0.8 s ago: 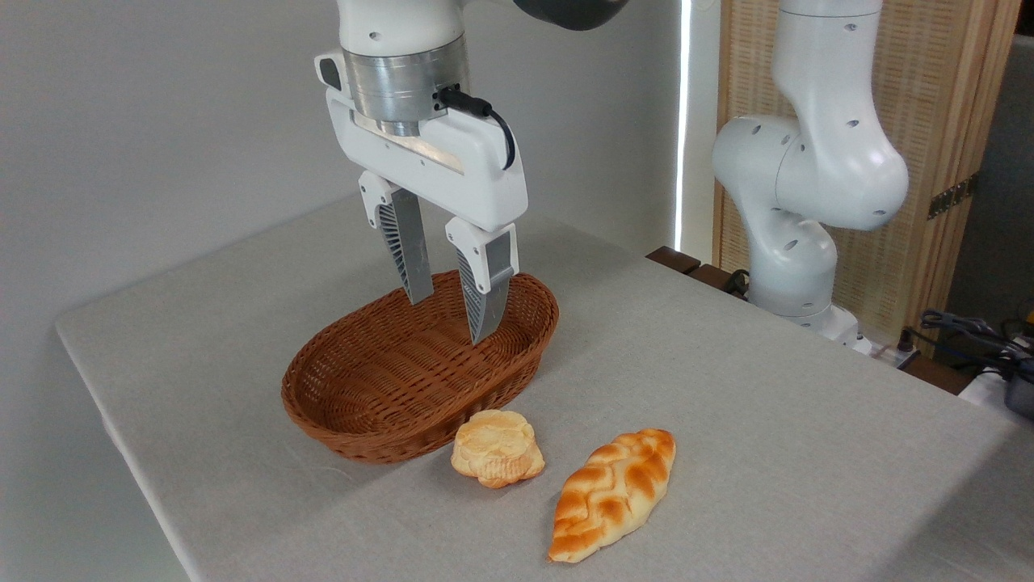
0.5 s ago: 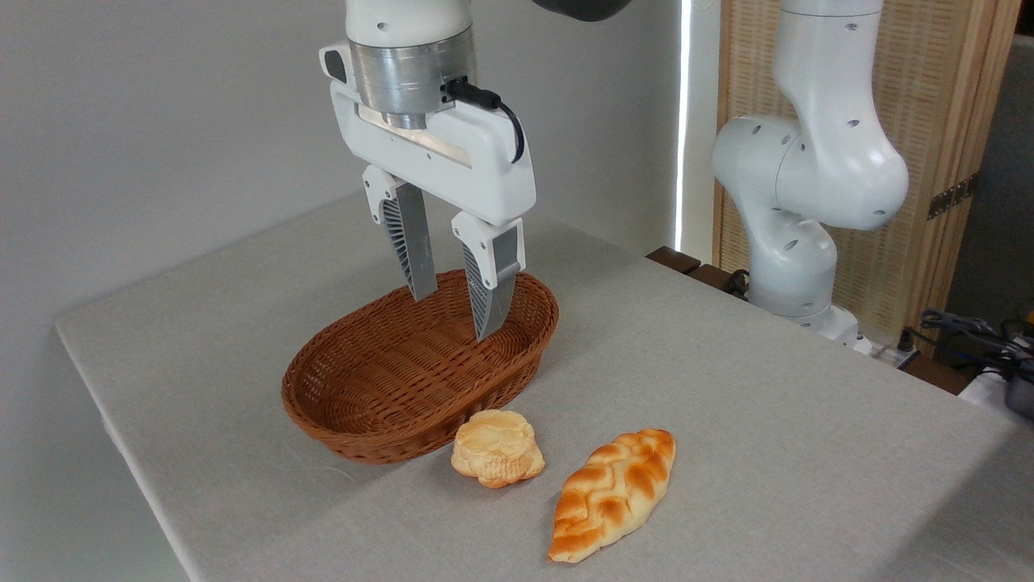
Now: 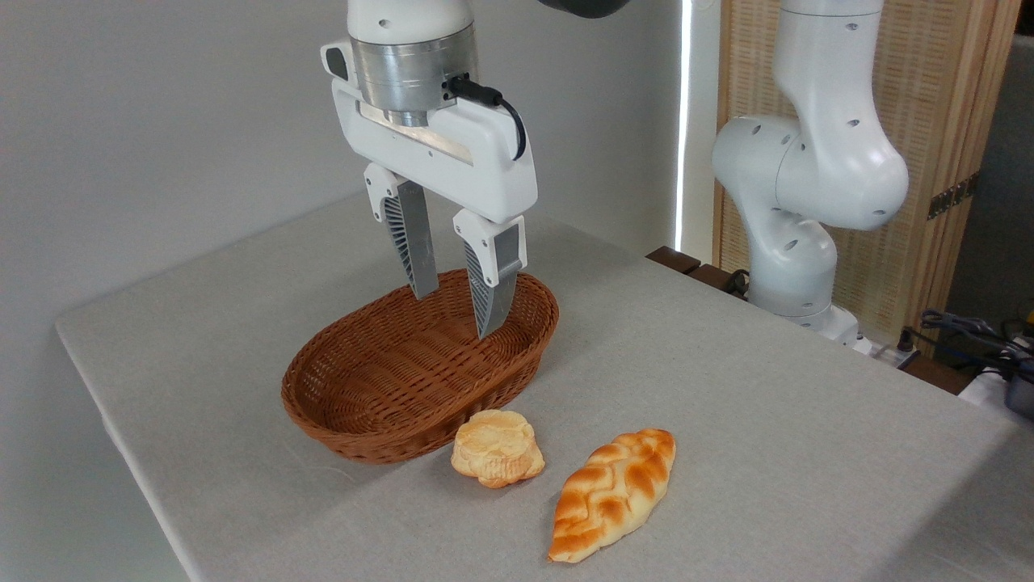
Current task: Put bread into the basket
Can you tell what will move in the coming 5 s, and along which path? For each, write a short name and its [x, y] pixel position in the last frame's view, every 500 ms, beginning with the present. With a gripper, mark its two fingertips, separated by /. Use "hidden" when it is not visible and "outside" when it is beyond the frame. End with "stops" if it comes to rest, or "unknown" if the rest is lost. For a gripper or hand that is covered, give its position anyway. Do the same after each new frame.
robot gripper: [427, 294]/[486, 335] [427, 294]/[486, 335] [427, 294]/[486, 335] [428, 294]/[487, 335] [433, 306]/[489, 347] [457, 327]/[499, 380] [499, 385]/[498, 451] [522, 411]/[498, 482] [521, 421]/[498, 480] [519, 431]/[499, 478] [516, 434]/[497, 474]

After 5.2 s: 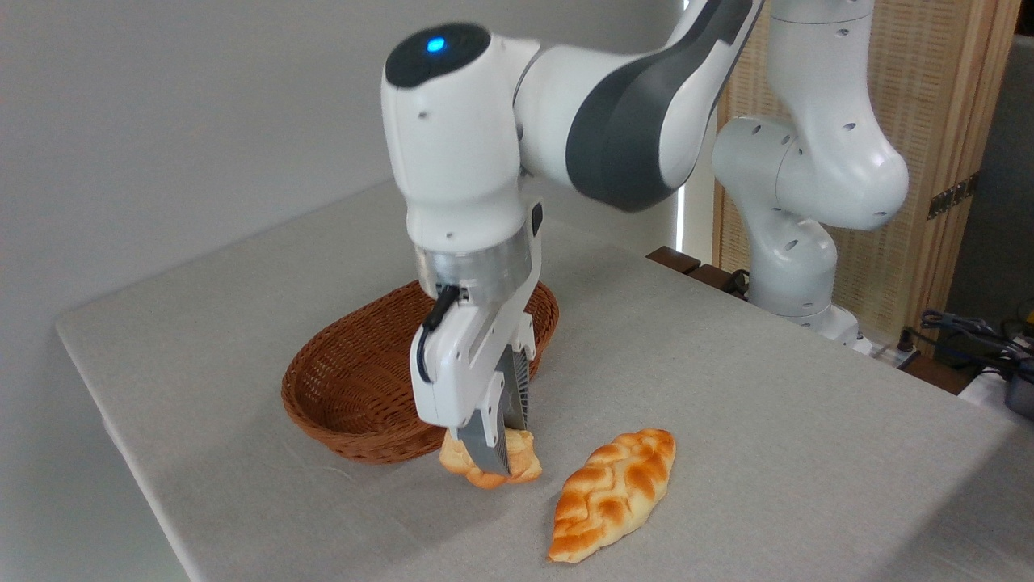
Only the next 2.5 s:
round pale bread pastry: [489, 454] [433, 401] [390, 354] [391, 364] [392, 372] [393, 377]
robot gripper: [514, 433]/[496, 472] [454, 383]/[444, 419] [405, 337]/[401, 367] [400, 344]/[404, 375] [390, 340]/[421, 382] [385, 338]/[431, 386]

